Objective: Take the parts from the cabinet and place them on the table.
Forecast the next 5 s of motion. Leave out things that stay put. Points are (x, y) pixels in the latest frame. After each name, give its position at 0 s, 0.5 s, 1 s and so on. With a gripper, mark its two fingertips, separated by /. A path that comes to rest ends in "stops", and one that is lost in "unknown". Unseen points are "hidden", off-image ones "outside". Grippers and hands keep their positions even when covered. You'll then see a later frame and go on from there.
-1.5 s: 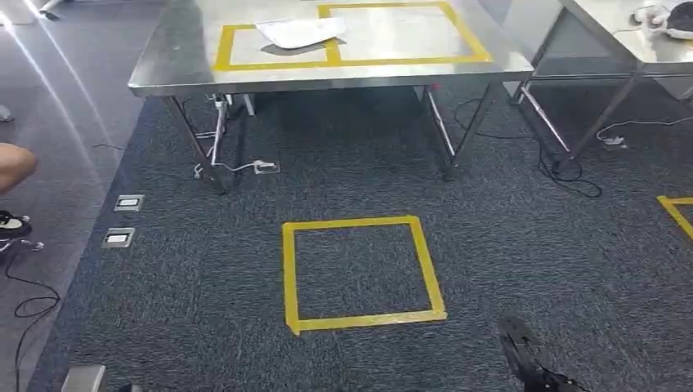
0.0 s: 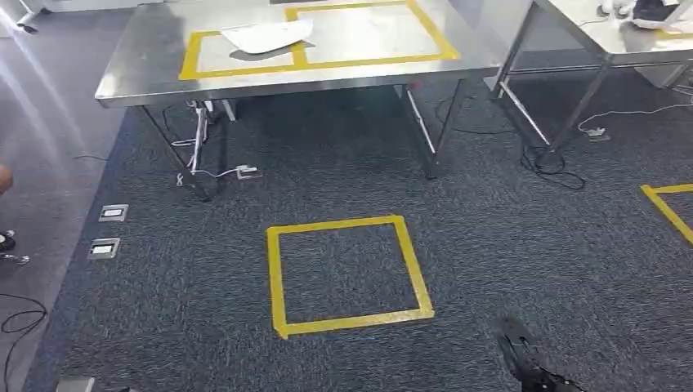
right gripper: (504, 321)/(515, 318) (500, 319)/(512, 317) (496, 317)/(508, 315) (491, 312)/(504, 310) (495, 314)/(508, 312) (500, 319)/(513, 316) (506, 323)/(518, 321) (506, 325)/(518, 323) stops

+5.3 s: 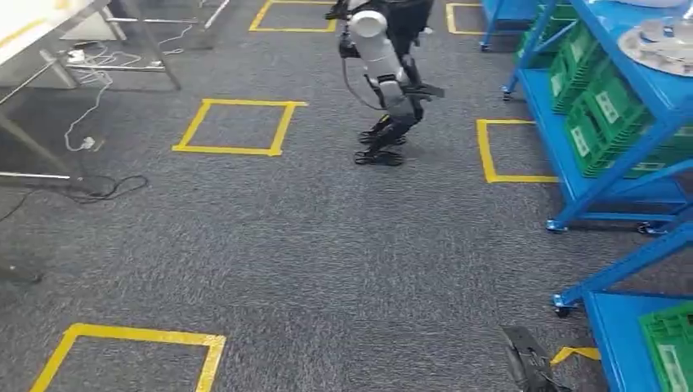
right gripper: (508, 329)/(521, 327) (494, 323)/(507, 319) (502, 326)/(515, 324) (494, 321)/(507, 318) (494, 322)/(507, 320) stops

